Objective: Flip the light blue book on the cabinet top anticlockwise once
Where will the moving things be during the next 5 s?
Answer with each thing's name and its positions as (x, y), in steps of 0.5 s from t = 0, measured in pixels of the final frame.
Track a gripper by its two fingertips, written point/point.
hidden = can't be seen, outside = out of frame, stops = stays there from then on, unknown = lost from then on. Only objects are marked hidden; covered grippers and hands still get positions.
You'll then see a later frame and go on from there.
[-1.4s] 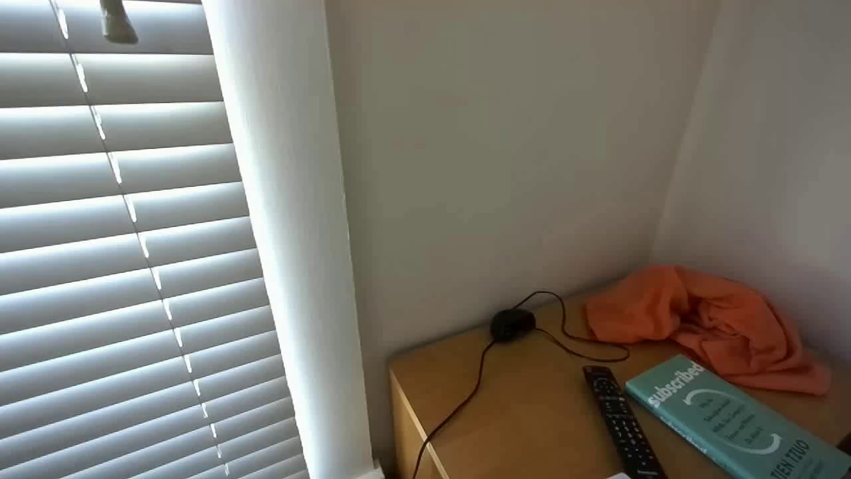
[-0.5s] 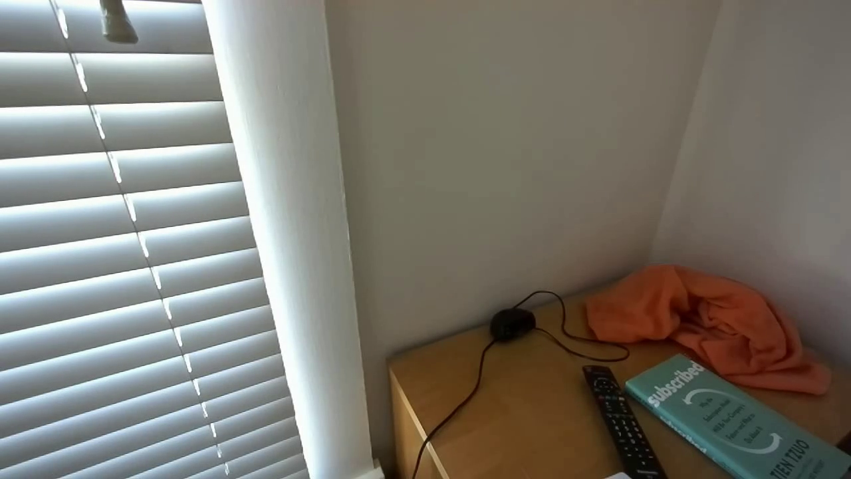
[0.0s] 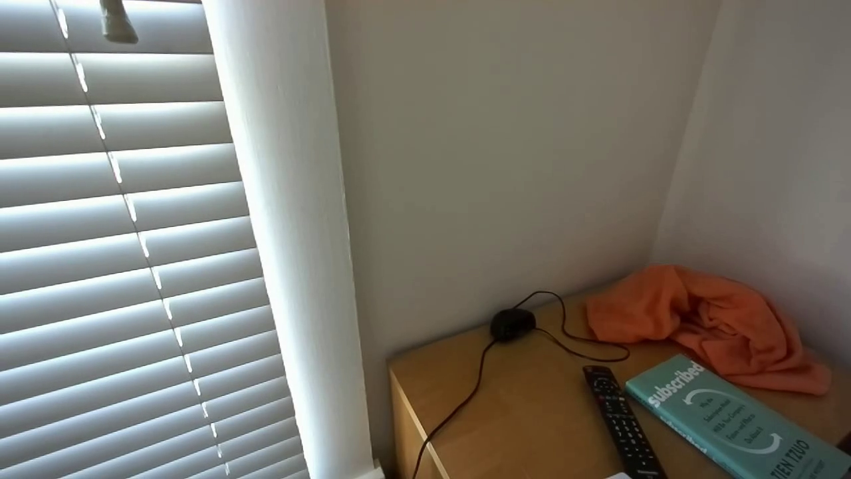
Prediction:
gripper: outside outside outside outside outside outside outside (841, 472)/(832, 444) (826, 471)/(820, 444) (824, 472)/(821, 454) (827, 467)/(825, 454)

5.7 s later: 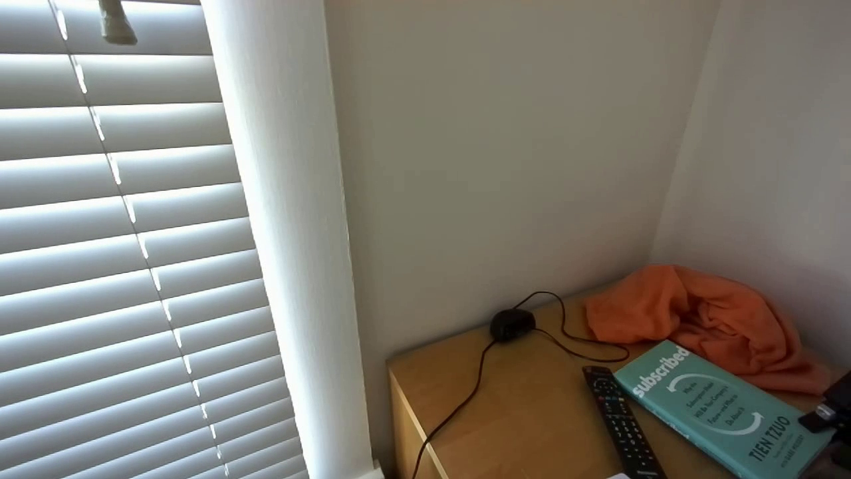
light blue book: (723, 412) (701, 392) (705, 386) (707, 382) (702, 381) (692, 381) (700, 388) (709, 396) (716, 404) (723, 412) (728, 415)
gripper: (810, 442)/(806, 428) (784, 406)/(775, 395) (796, 397)/(782, 389) (800, 388)/(784, 385) (795, 387)/(780, 388) (781, 385)/(767, 388) (788, 397)/(773, 397) (829, 436)/(813, 433) outside/(842, 467) (837, 452)/(802, 442) (828, 462)/(790, 454)

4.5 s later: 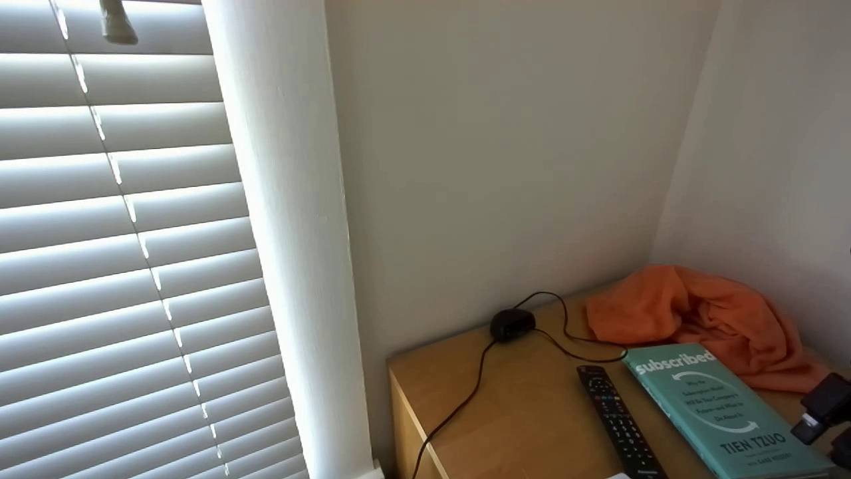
light blue book: (723, 412) (729, 415) (734, 417) (738, 419) (737, 422) (738, 426) (738, 426) (738, 426) (737, 424) (735, 422) (730, 411)
gripper: (836, 451)/(800, 440) (828, 462)/(791, 454) (838, 472)/(813, 467) outside/(825, 477) outside/(836, 478) outside/(849, 478) outside outside/(826, 472) outside/(826, 469) (826, 476)/(826, 464) (810, 452)/(806, 440)

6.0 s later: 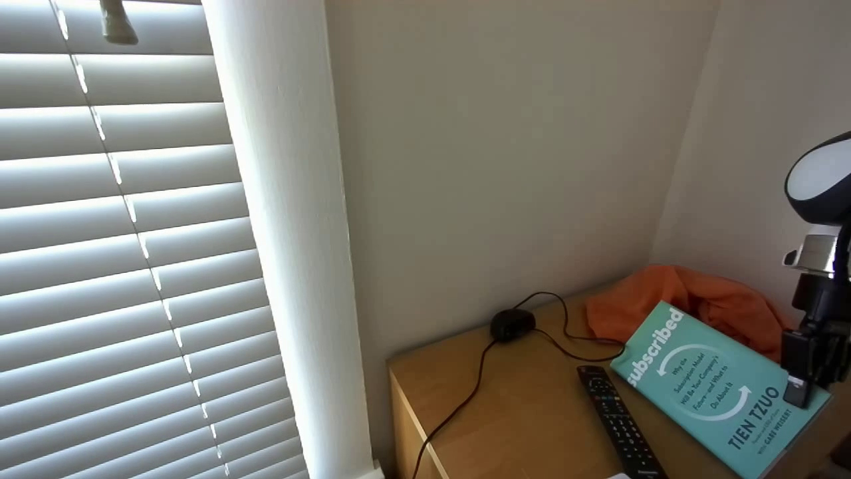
light blue book: (718, 389) (729, 381) (737, 376) (740, 374) (735, 374) (731, 377) (731, 379) (740, 387) (743, 391) stops
gripper: (807, 405)/(795, 405) (820, 386)/(807, 393) (828, 383)/(815, 392) (829, 381)/(816, 391) (821, 378)/(812, 393) (823, 407)/(816, 423) (827, 412)/(818, 428) (847, 427)/(840, 445) (850, 430)/(846, 450) outside outside

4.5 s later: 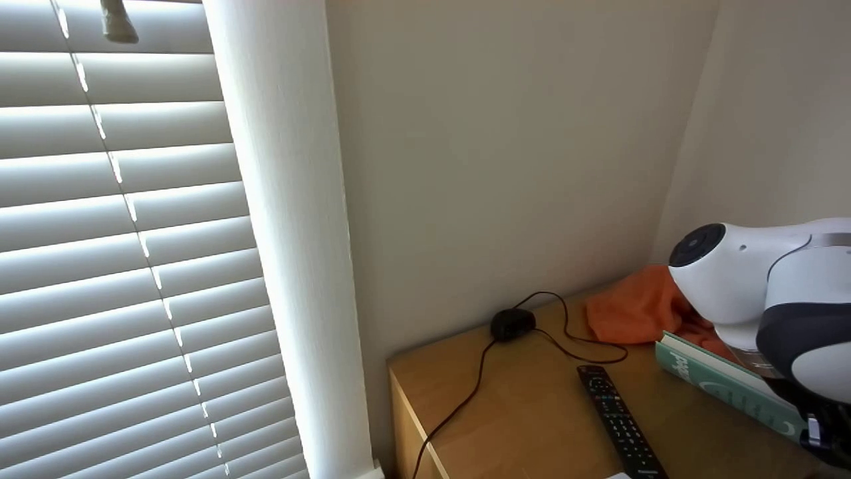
light blue book: (746, 394) (745, 393) (725, 383) (719, 378) (718, 375) (729, 387) (733, 394) (733, 407) (734, 420) stops
gripper: outside outside (833, 418)/(827, 439) (807, 419)/(798, 448) (811, 418)/(806, 442) (833, 437)/(830, 463) (837, 442)/(835, 469) (840, 470)/outside (834, 474)/outside (794, 410)/(786, 457) (789, 349)/(772, 388)

